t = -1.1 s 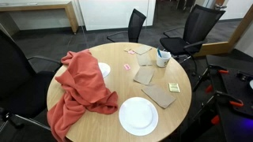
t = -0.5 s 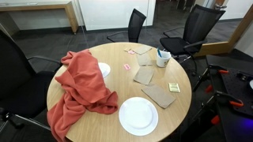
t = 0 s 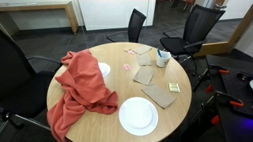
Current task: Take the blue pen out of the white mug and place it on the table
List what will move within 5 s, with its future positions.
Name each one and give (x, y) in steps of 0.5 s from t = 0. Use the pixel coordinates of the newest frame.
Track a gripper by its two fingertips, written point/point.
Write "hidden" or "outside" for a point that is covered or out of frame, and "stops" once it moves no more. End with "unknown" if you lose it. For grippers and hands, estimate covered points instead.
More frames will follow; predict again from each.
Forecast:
gripper: (172, 7)/(173, 6) (170, 9)/(166, 11) (167, 16)/(161, 19) (167, 25)/(160, 28) (165, 32)/(158, 35) (165, 37)/(158, 40) (164, 41)/(157, 45) (161, 44)/(155, 47) (161, 46)/(155, 50) (162, 47)/(156, 51) (160, 50)/(158, 51)

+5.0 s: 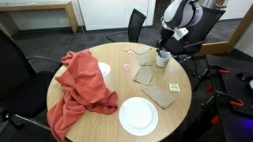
blue pen: (161, 56) (161, 55) (159, 47) (156, 36) (151, 35) (147, 43) (143, 53) (137, 61) (131, 70) (127, 76) (128, 79)
gripper: (160, 50)/(158, 51) (159, 50)/(158, 50) (157, 40)/(156, 41) (158, 26)/(157, 26) (148, 25)/(147, 26) (145, 34)/(144, 35) (140, 45)/(139, 46) (132, 53)/(132, 54) (124, 63)/(123, 65) (122, 70)/(121, 71) (124, 73)/(123, 74)

